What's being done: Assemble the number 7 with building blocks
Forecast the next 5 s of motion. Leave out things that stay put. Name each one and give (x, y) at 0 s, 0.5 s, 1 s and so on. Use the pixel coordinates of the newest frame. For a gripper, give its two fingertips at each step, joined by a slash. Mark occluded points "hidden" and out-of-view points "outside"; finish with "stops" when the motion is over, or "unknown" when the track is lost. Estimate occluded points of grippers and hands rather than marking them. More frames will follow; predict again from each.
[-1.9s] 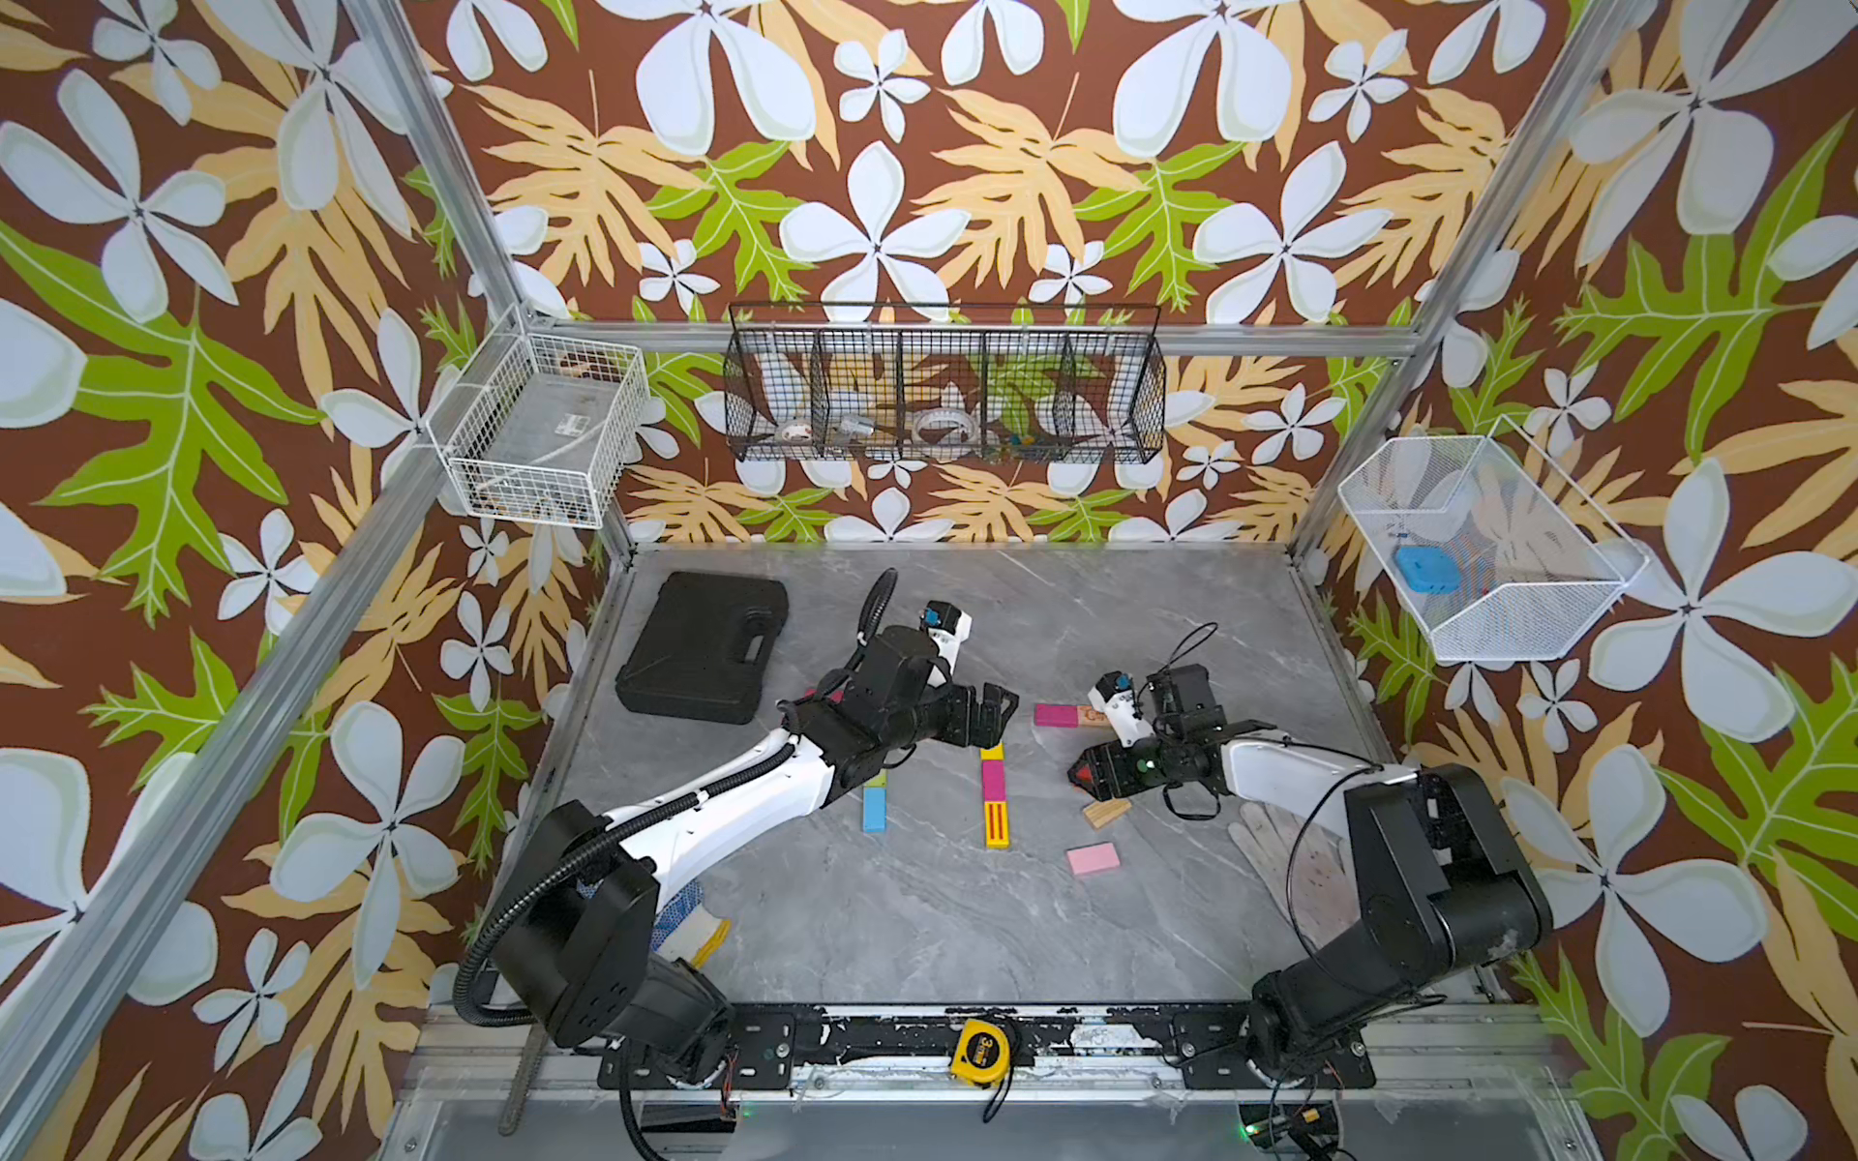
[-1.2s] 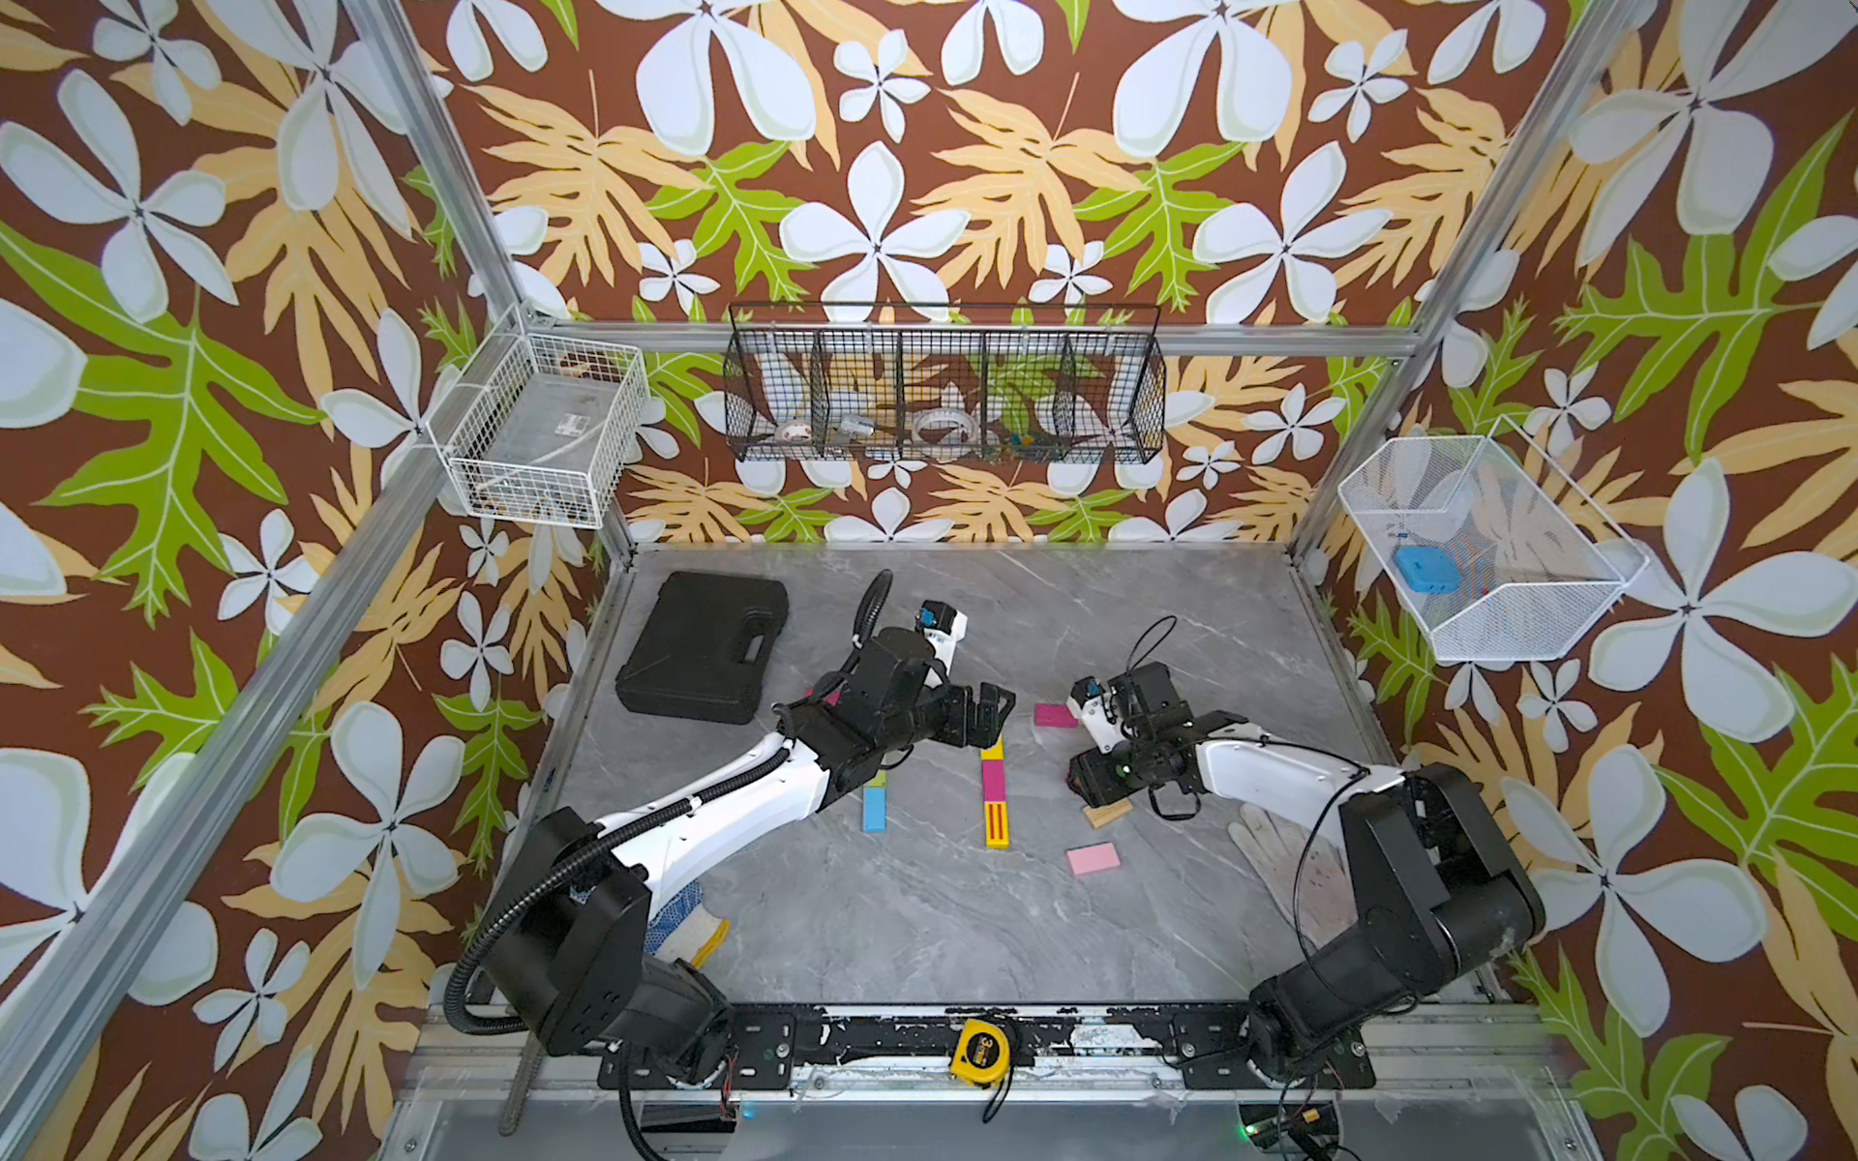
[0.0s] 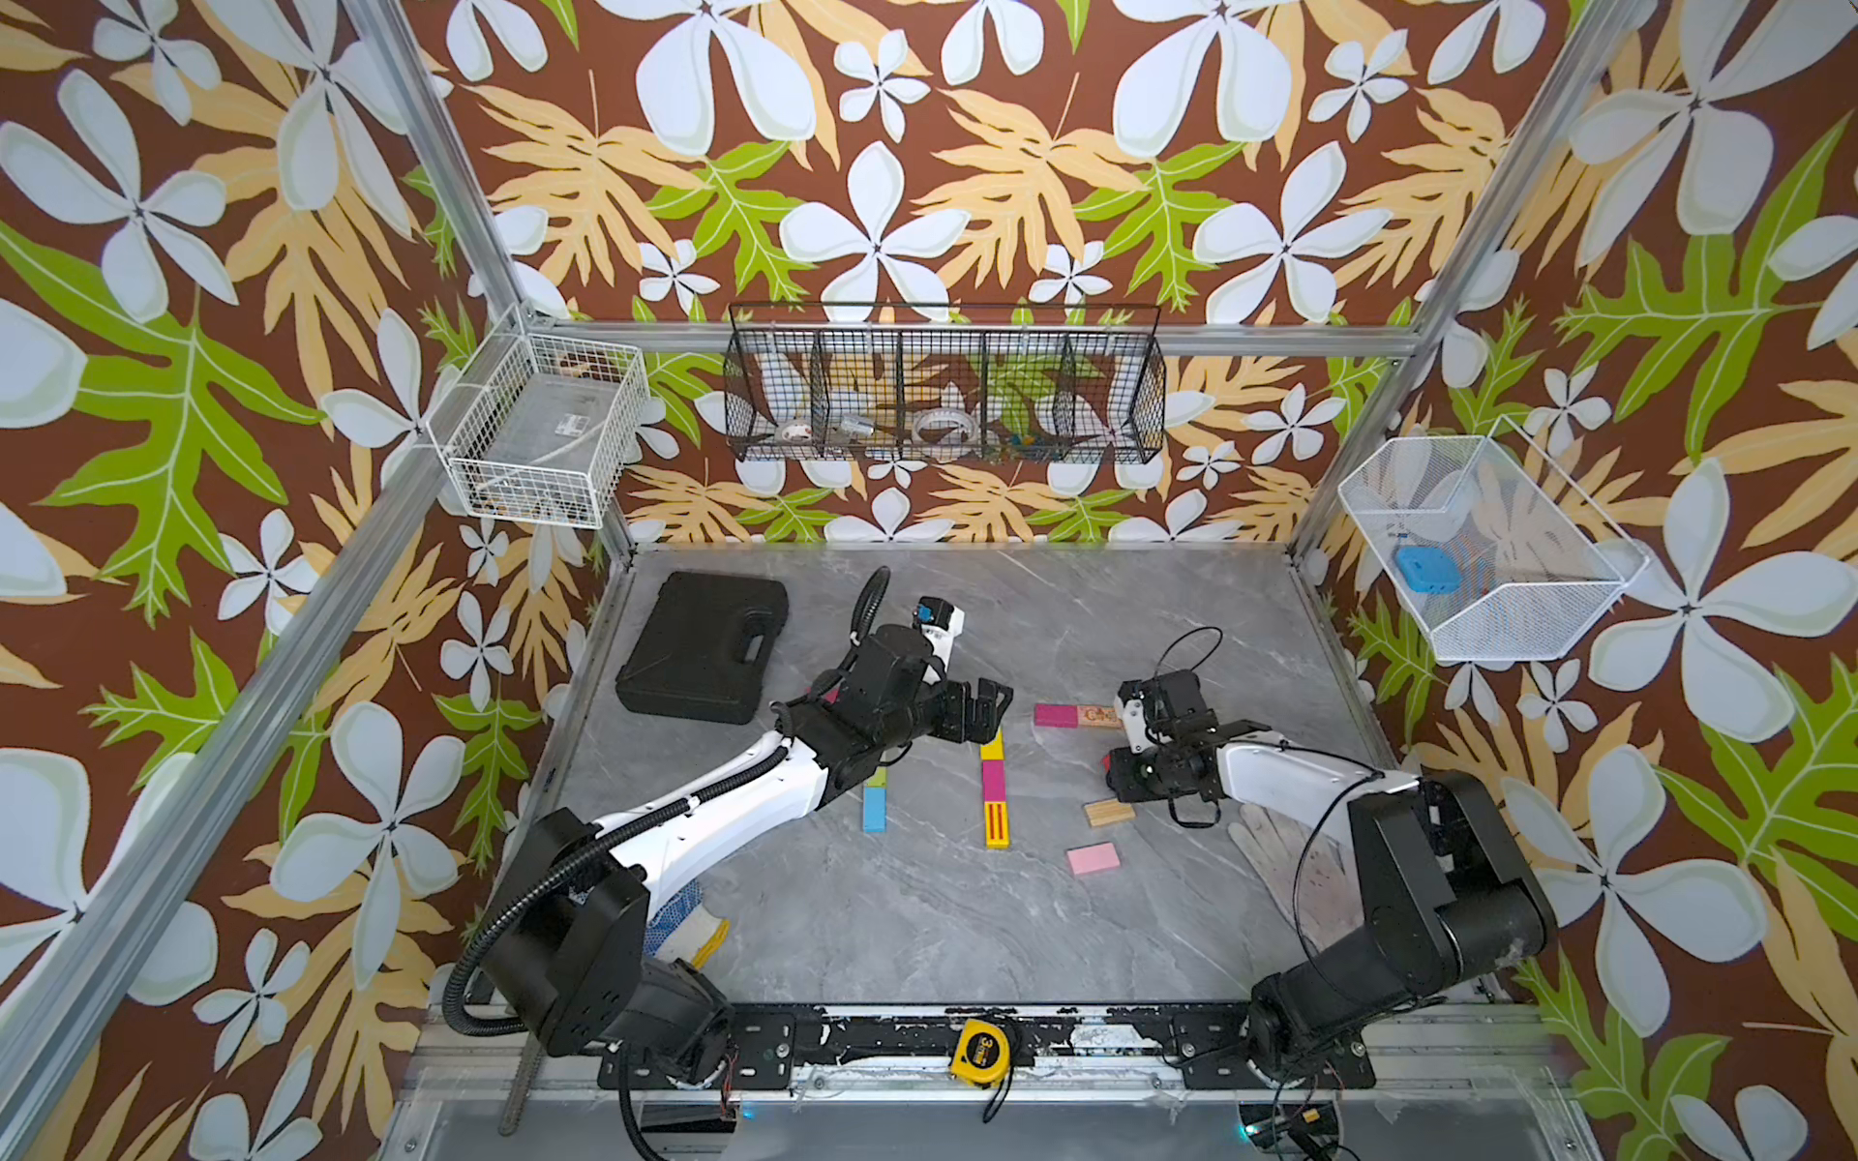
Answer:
robot's right gripper: (1110, 782)/(1130, 780) (1103, 759)/(1122, 759) (1106, 755)/(1125, 756) (1108, 753)/(1146, 754) (1068, 784)/(1104, 777) (1084, 813)/(1125, 807) (1098, 824)/(1125, 820) (1111, 813)/(1130, 812) (1121, 808)/(1139, 808) stops

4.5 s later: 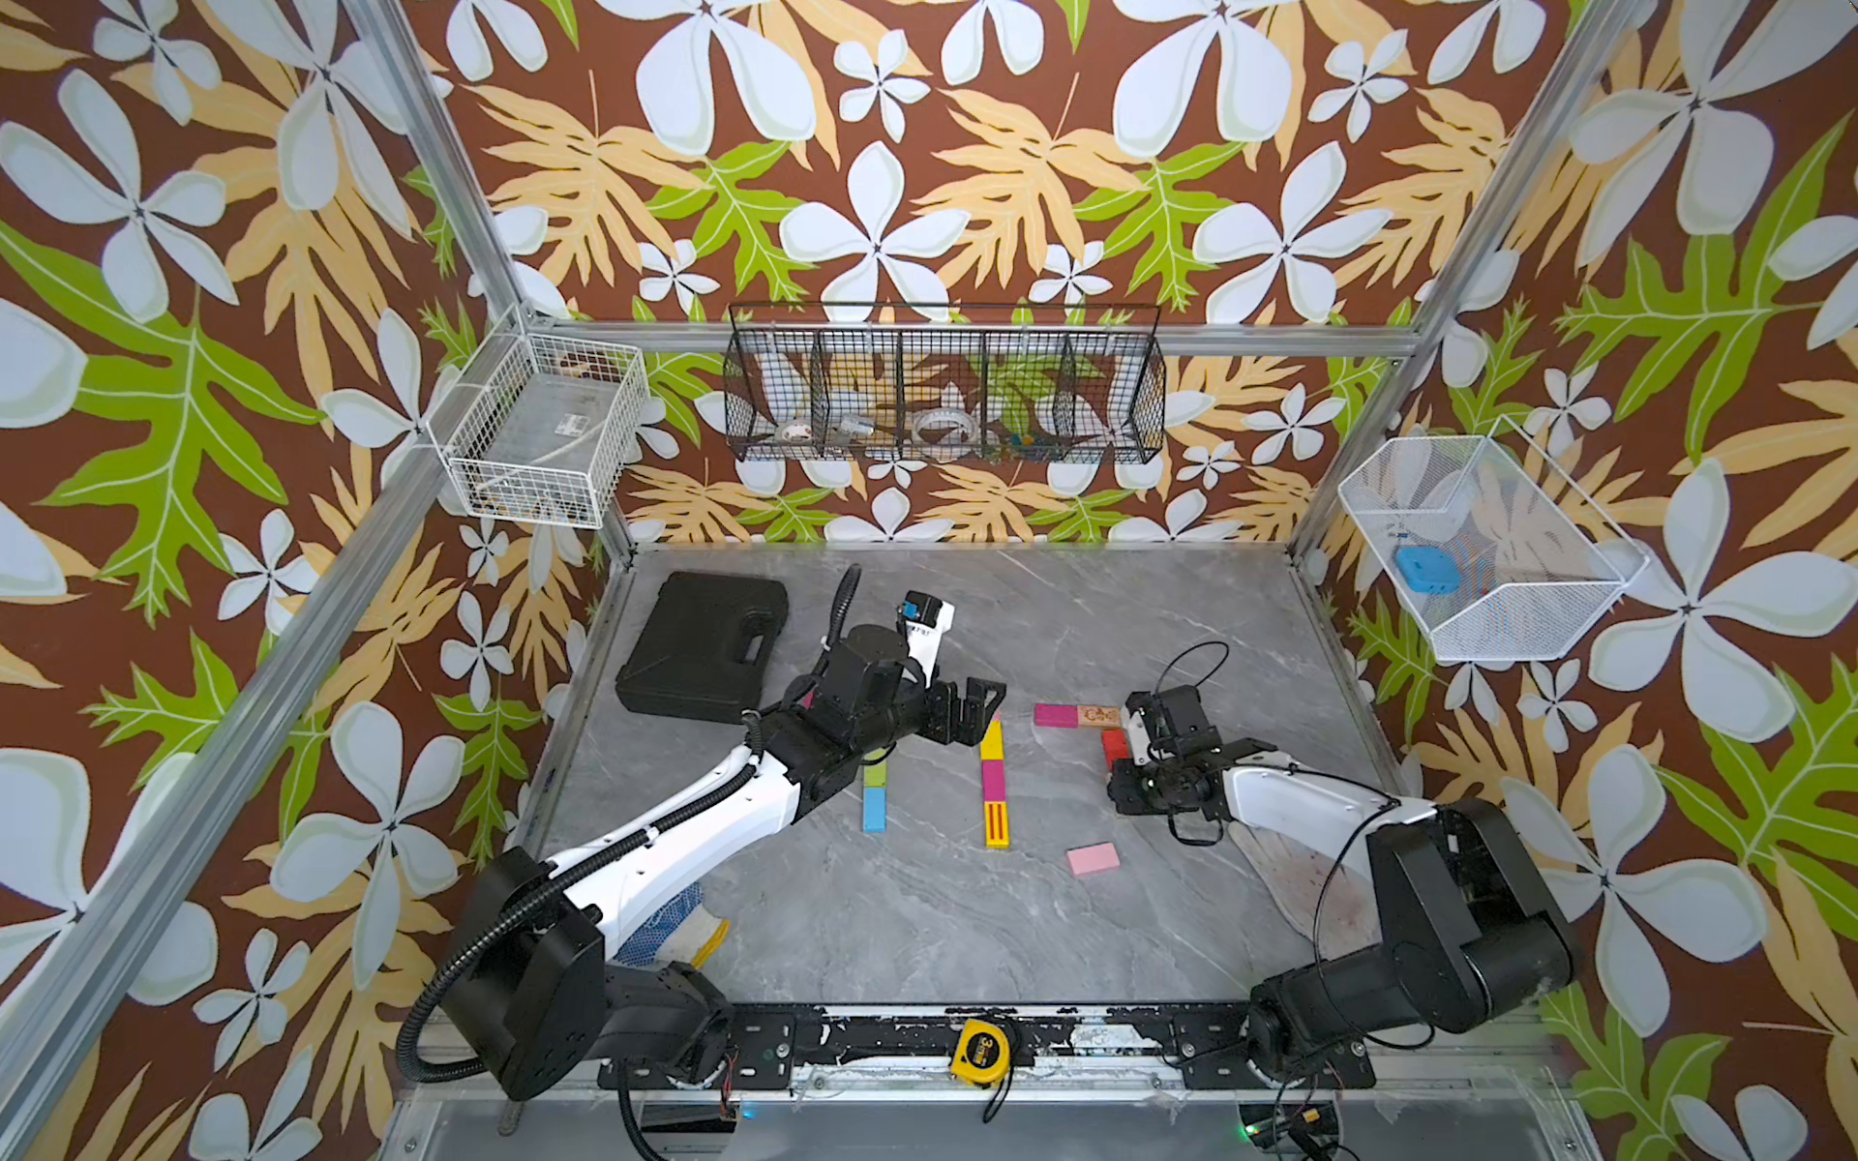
light pink block: (1092, 859) (1092, 859) (1092, 859) hidden hidden hidden hidden hidden hidden hidden (1141, 853)
robot's right gripper: (1113, 792)/(1131, 792) (1117, 796)/(1139, 795) (1097, 785)/(1137, 777) (1060, 841)/(1103, 828) (1053, 876)/(1097, 862) (1068, 878)/(1088, 872) (1121, 873)/(1140, 873) (1130, 851)/(1154, 850) (1122, 844)/(1169, 843) (1137, 875)/(1174, 883) (1161, 891)/(1169, 893)

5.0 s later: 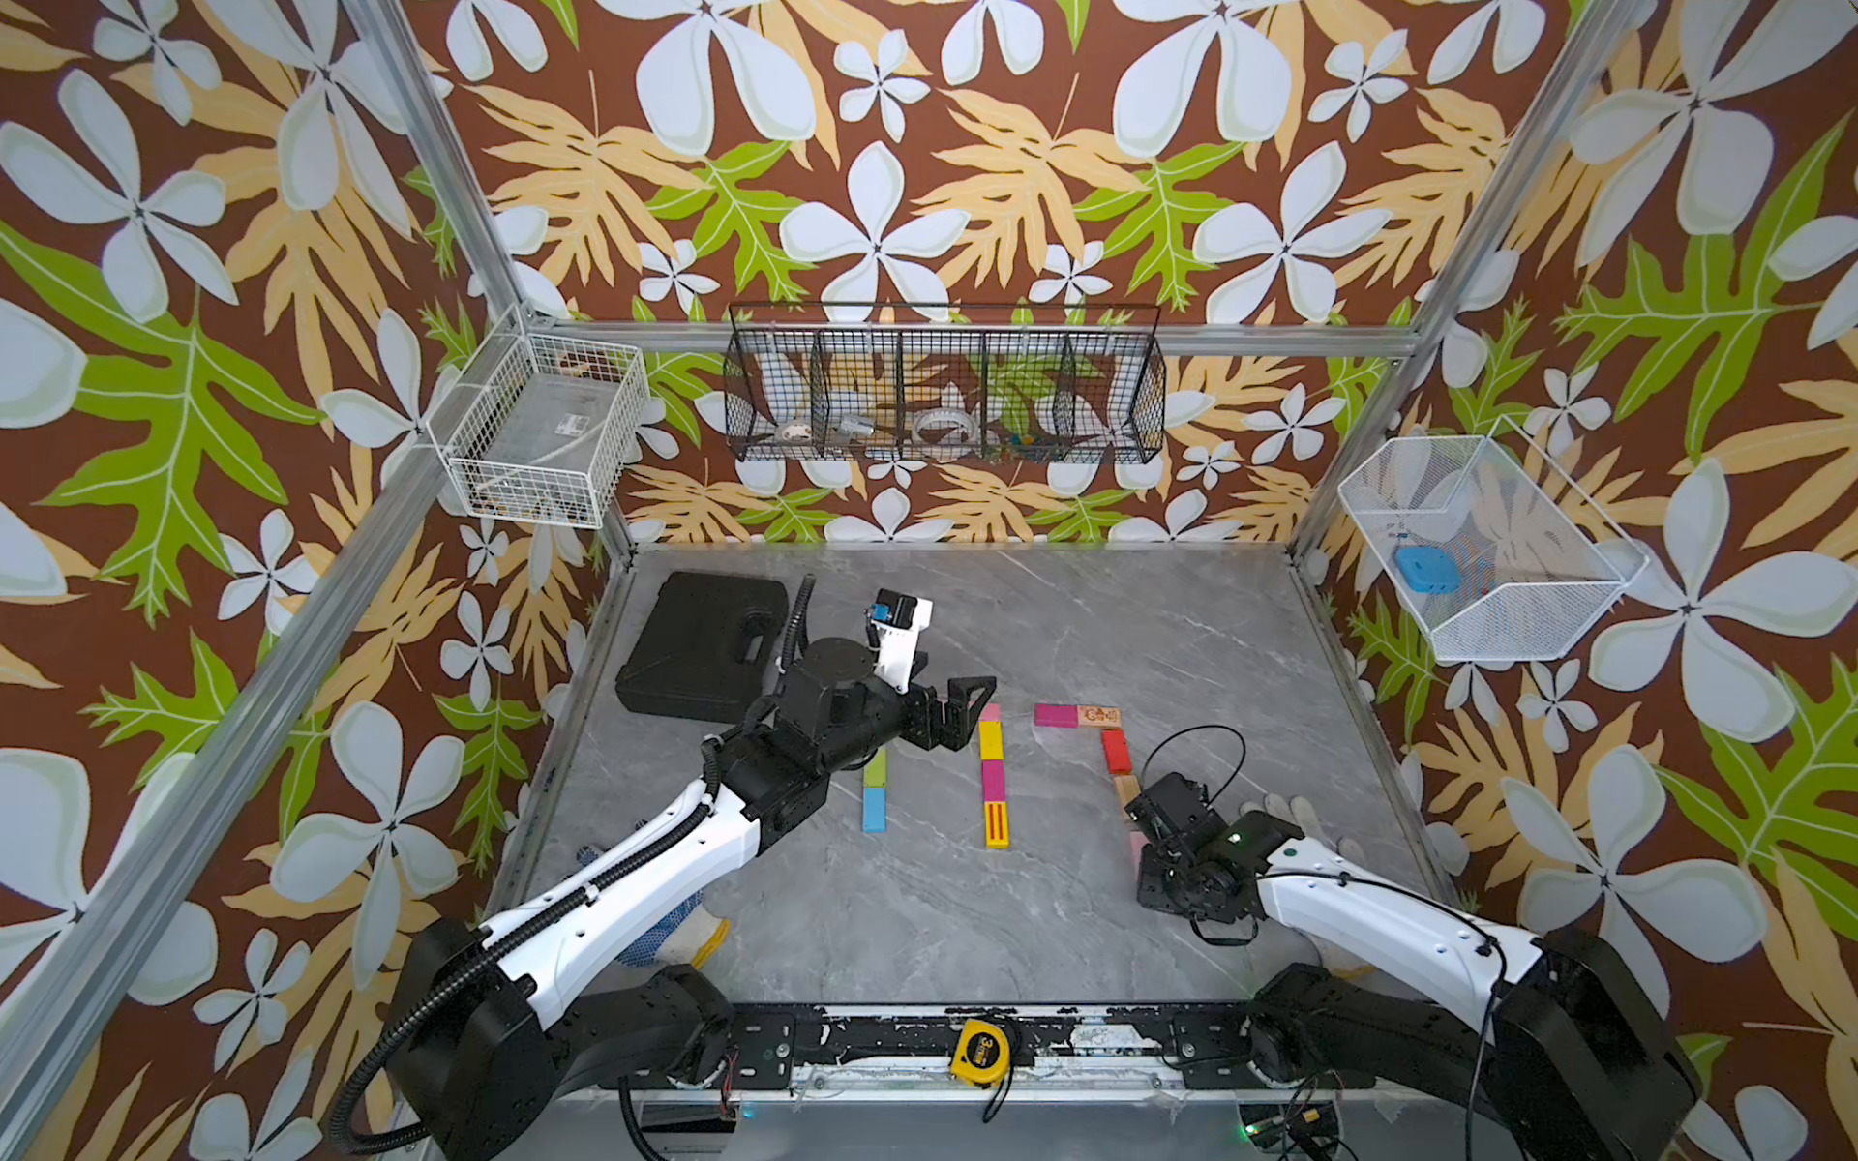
robot's right gripper: (1161, 891)/(1169, 893) (1165, 877)/(1171, 879) (1153, 866)/(1156, 867) (1144, 850)/(1158, 852) (1104, 835)/(1153, 835) (1119, 846)/(1142, 845) (1127, 854)/(1147, 855) (1122, 848)/(1148, 847) (1137, 844)/(1169, 847) (1134, 875)/(1145, 877) (1125, 863)/(1133, 864)

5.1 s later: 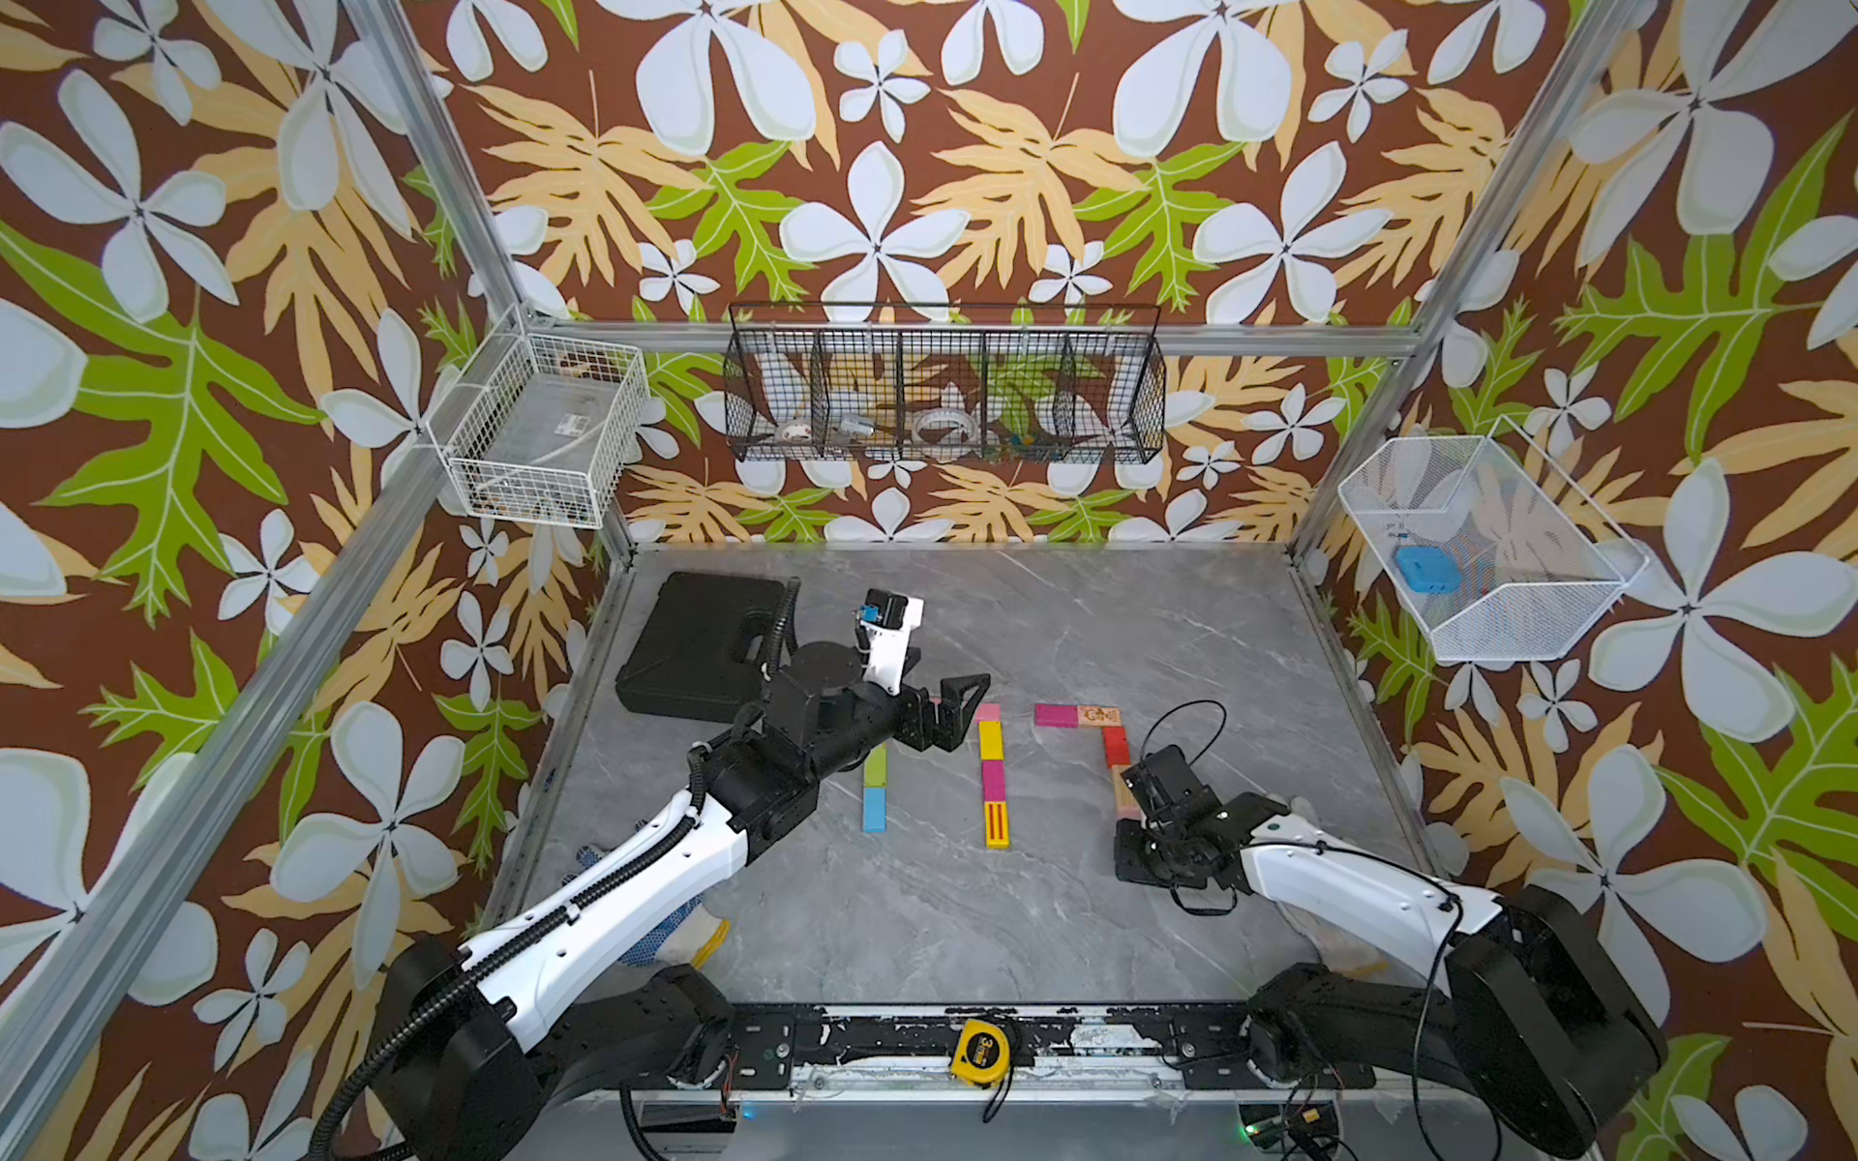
robot's left gripper: (920, 653)/(986, 679) (920, 653)/(986, 680) (940, 659)/(1002, 682) (990, 671)/(1035, 680) (1036, 687)/(1042, 688) (1034, 700)/(1036, 700) stops
robot's right gripper: (1125, 862)/(1133, 863) (1130, 842)/(1139, 843) (1148, 758)/(1156, 759) (1137, 714)/(1141, 715) stops

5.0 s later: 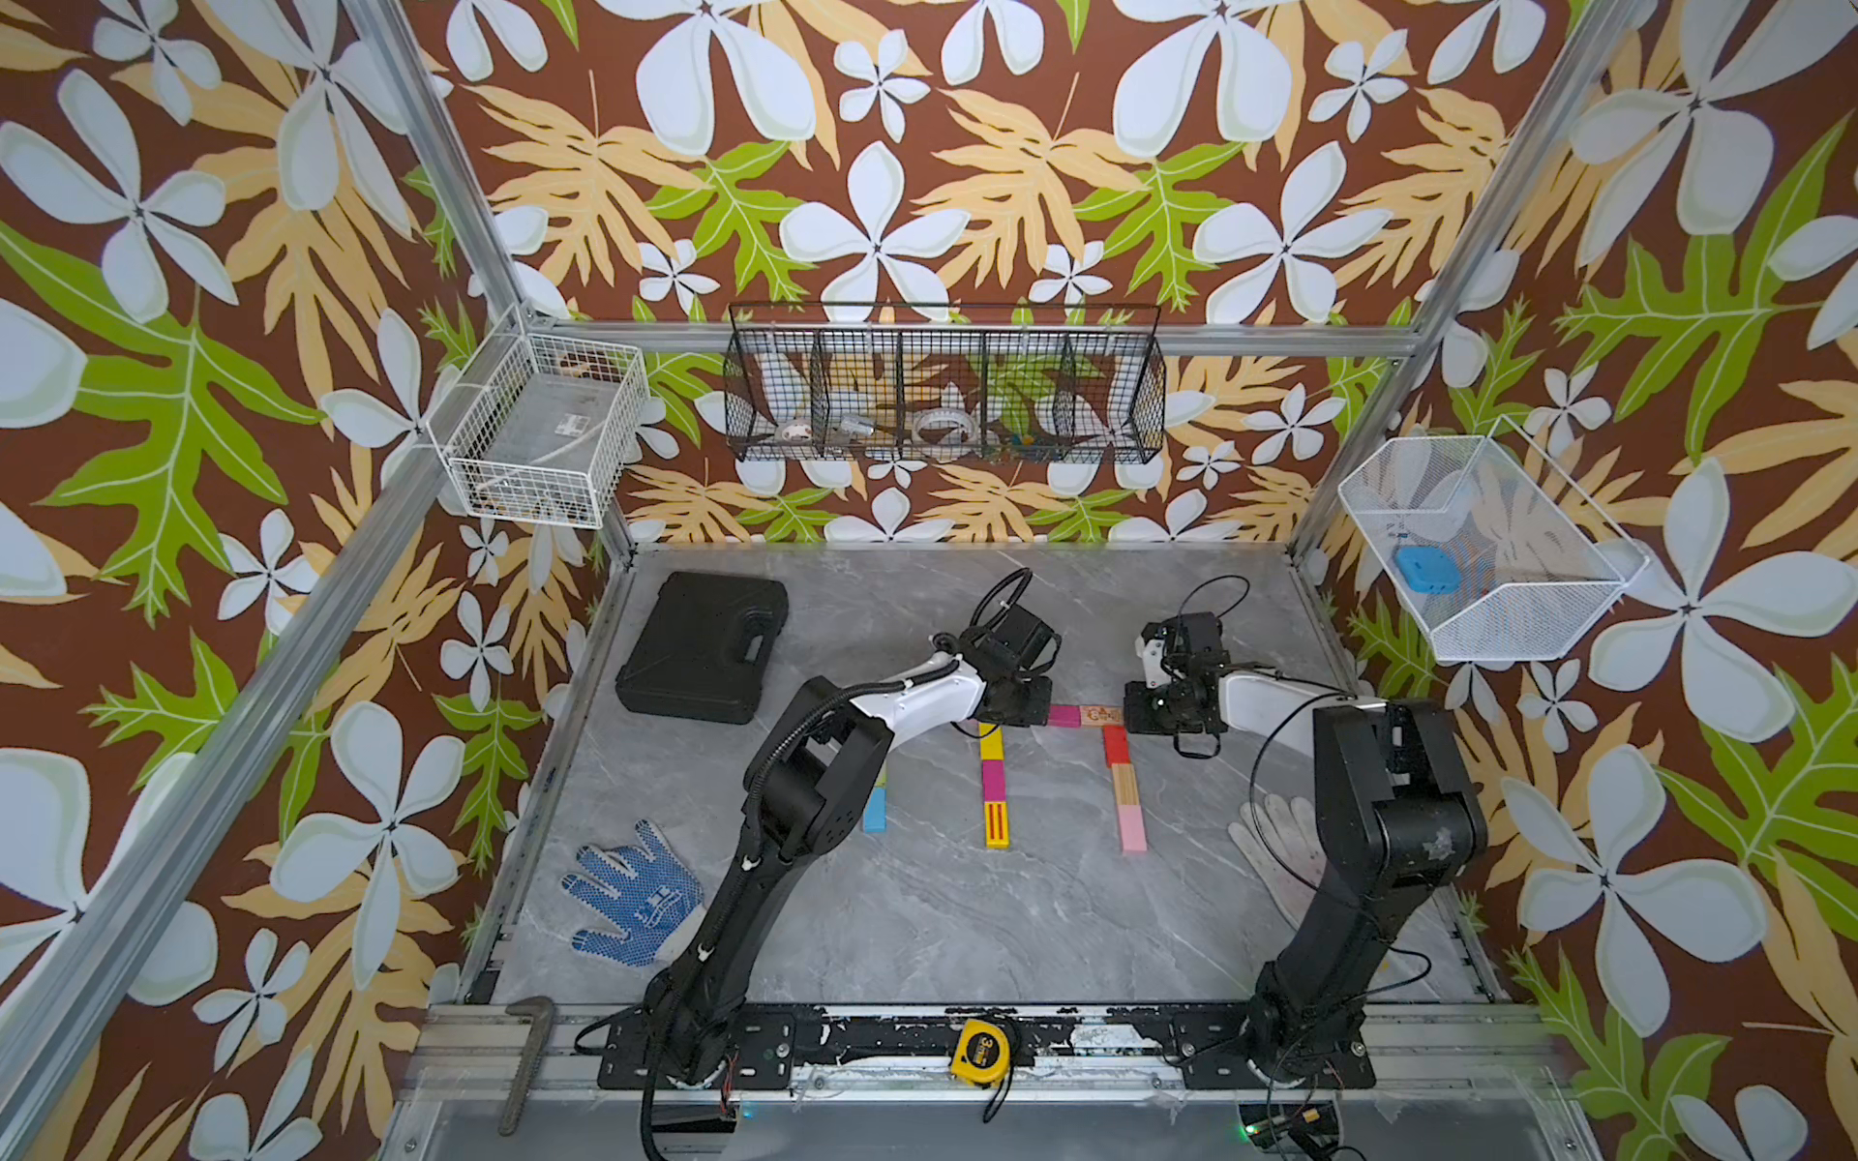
robot's left gripper: (1032, 710)/(1034, 711) (1054, 713)/(1056, 714) (1068, 755)/(1070, 756) (1085, 778)/(1087, 778) stops
robot's right gripper: (1127, 716)/(1134, 716) (1146, 730)/(1155, 730) (1153, 773)/(1162, 774) (1144, 775)/(1153, 776) (1134, 776)/(1145, 776) (1146, 782)/(1157, 783) (1153, 801)/(1166, 802) stops

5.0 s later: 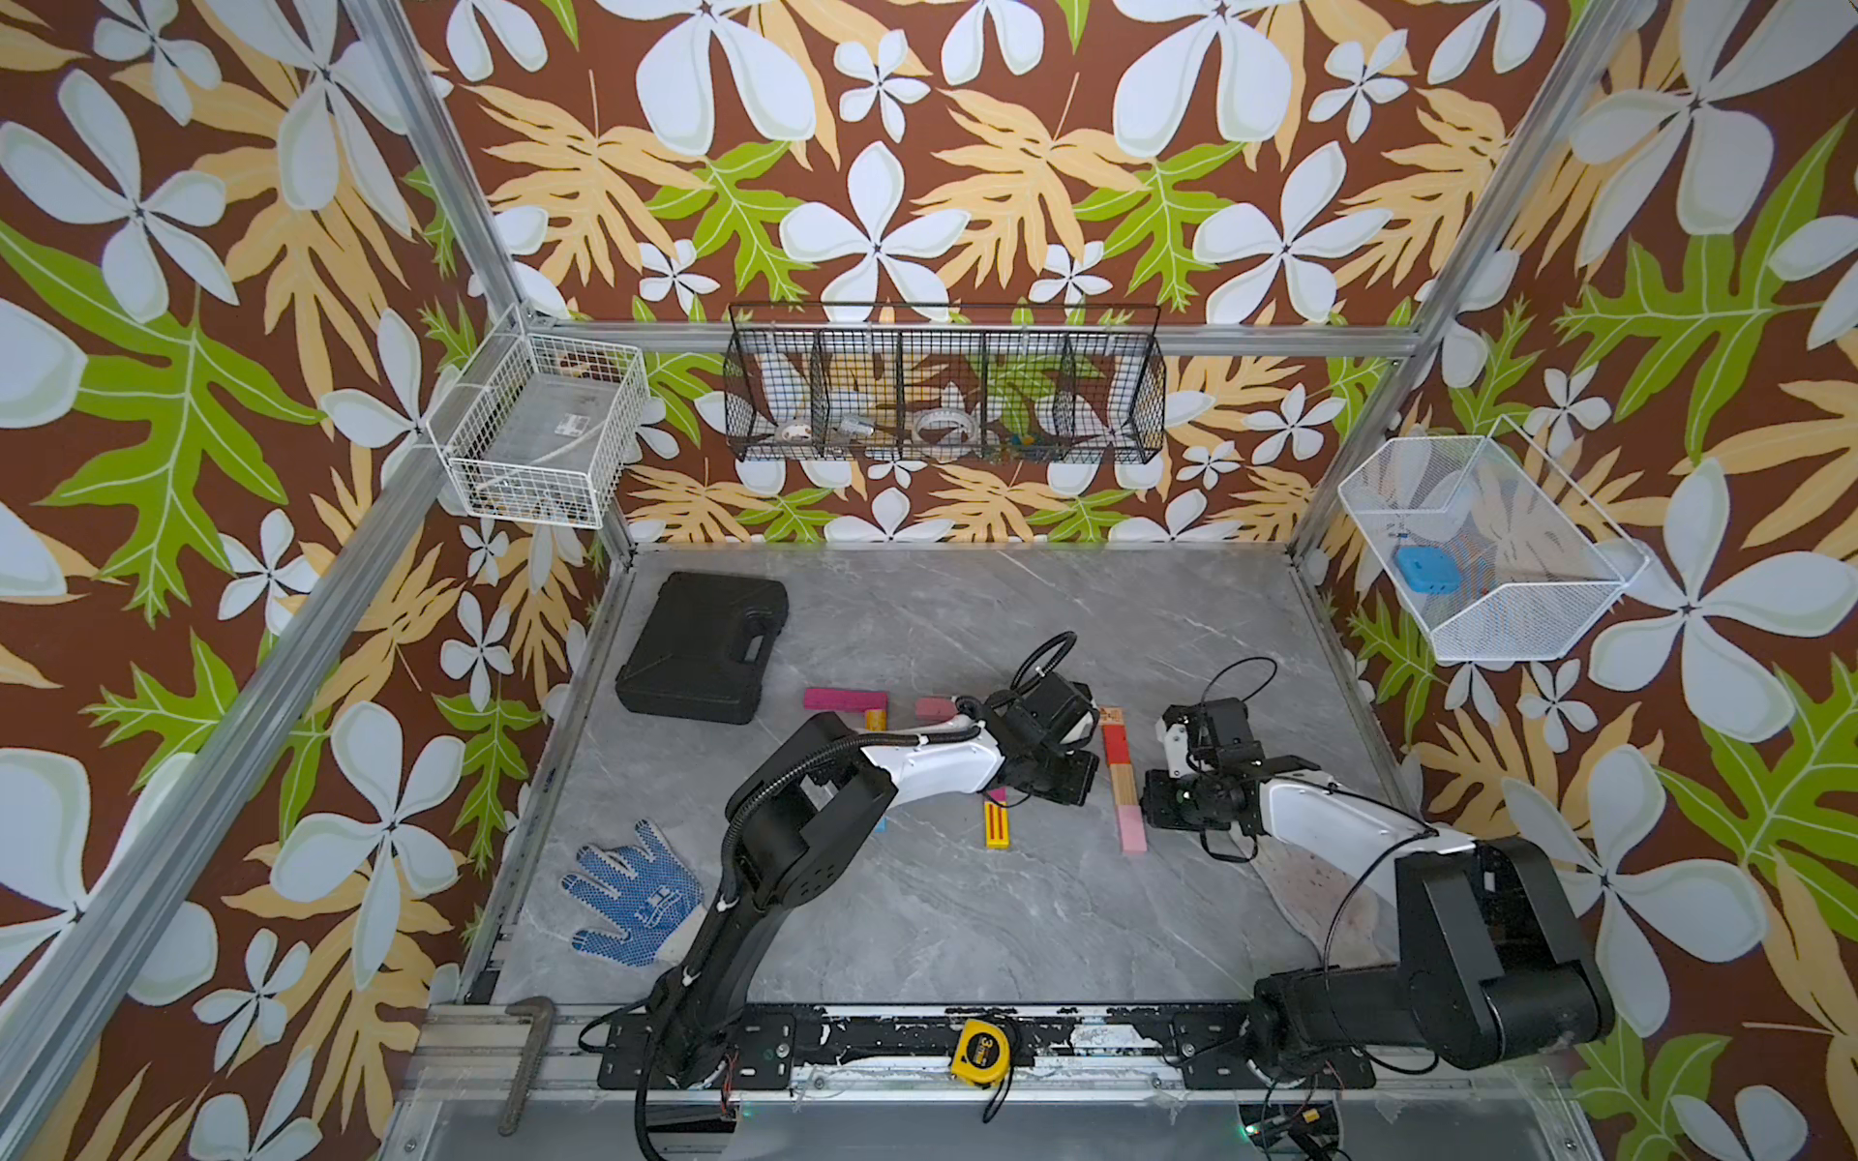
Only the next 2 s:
robot's left gripper: (1086, 789)/(1087, 789) (1089, 771)/(1092, 772) (983, 689)/(1040, 709) (761, 721)/(843, 718) (658, 748)/(737, 720)
robot's right gripper: (1142, 806)/(1154, 807) (1152, 774)/(1172, 776) (1152, 689)/(1207, 686) (1147, 684)/(1215, 672) (1159, 709)/(1228, 703)

